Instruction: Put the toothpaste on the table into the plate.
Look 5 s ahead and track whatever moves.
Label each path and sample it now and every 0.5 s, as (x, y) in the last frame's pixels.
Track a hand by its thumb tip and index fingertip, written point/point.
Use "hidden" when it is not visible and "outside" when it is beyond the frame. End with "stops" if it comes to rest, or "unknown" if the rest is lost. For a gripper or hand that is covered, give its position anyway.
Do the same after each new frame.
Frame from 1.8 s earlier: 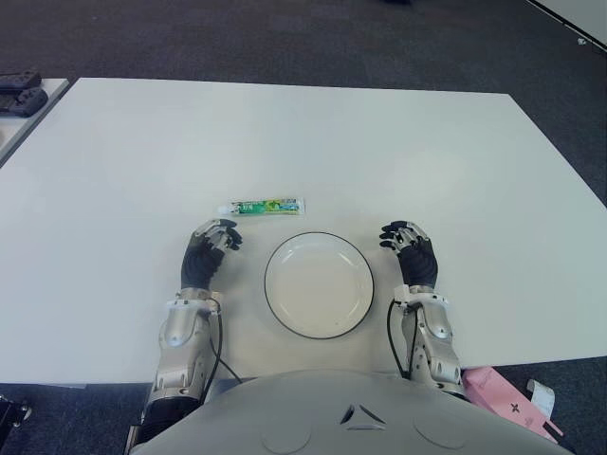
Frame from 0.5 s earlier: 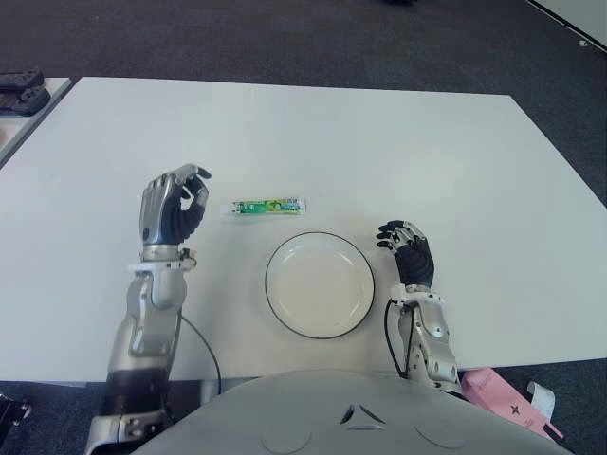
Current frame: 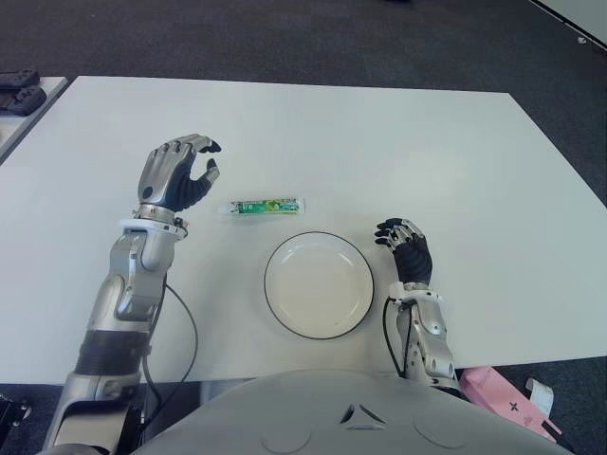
green toothpaste tube: (262, 207) (262, 207) (262, 207) (262, 207) (262, 207) (261, 208) (259, 213) (255, 215) stops
left robot hand: (211, 160)/(221, 149) (229, 149)/(230, 120) (243, 162)/(247, 137) (254, 182)/(260, 161) (253, 208)/(262, 187) (247, 222)/(259, 202) (238, 228)/(253, 209) (233, 232)/(247, 210) (231, 234)/(242, 210) (238, 233)/(244, 209) (245, 232)/(245, 209)

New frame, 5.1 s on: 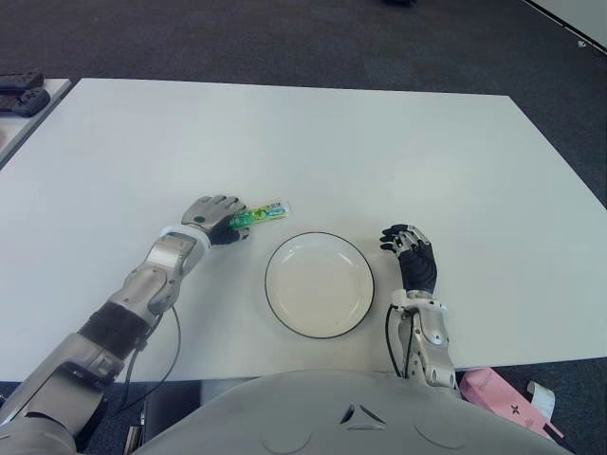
green toothpaste tube: (250, 217) (250, 217) (247, 216) (242, 217) (237, 220) (235, 221) (225, 210) (226, 194) (242, 166) (286, 163) (326, 190)
left robot hand: (247, 232)/(246, 209) (243, 231)/(243, 209) (237, 227)/(239, 209) (229, 221)/(233, 208) (224, 220)/(232, 208) (221, 221)/(230, 209) (212, 211)/(221, 198) (214, 196)/(222, 182) (227, 168)/(237, 153) (270, 162)/(282, 148) (308, 187)/(323, 175)

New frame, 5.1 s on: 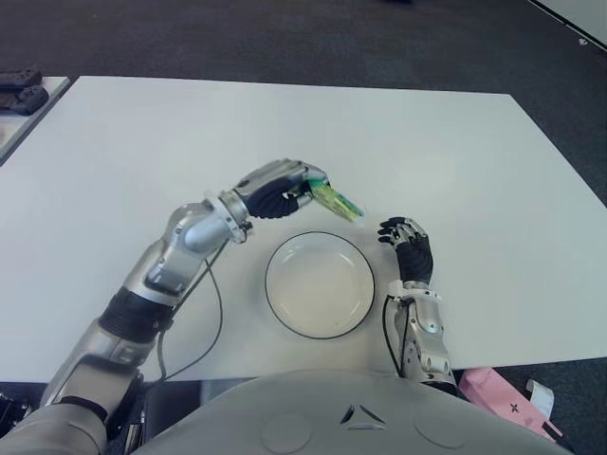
green toothpaste tube: (331, 197) (341, 236) (333, 255) (325, 259) (318, 258) (321, 272) (322, 267) stops
left robot hand: (313, 194)/(328, 182) (320, 225)/(338, 214) (314, 244)/(334, 234) (307, 248)/(326, 237) (299, 249)/(317, 235) (301, 265)/(328, 220) (299, 271)/(329, 212) (300, 253)/(324, 188) (291, 208)/(297, 147) (264, 164)/(250, 126) (244, 161)/(230, 139)

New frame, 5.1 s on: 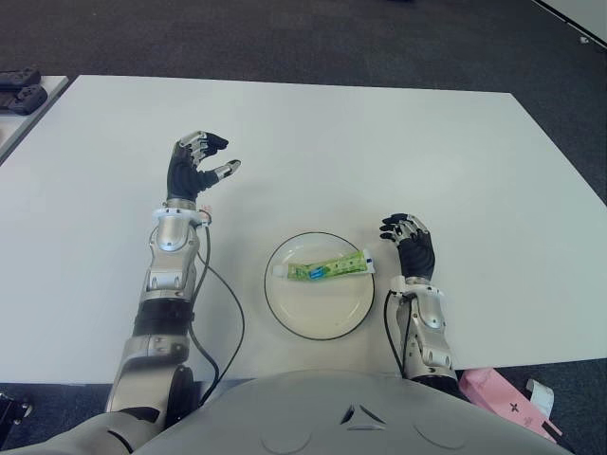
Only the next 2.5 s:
left robot hand: (240, 162)/(228, 143) (241, 179)/(231, 164) (247, 195)/(237, 181) (253, 210)/(243, 198) (252, 218)/(244, 208) (252, 220)/(244, 211)

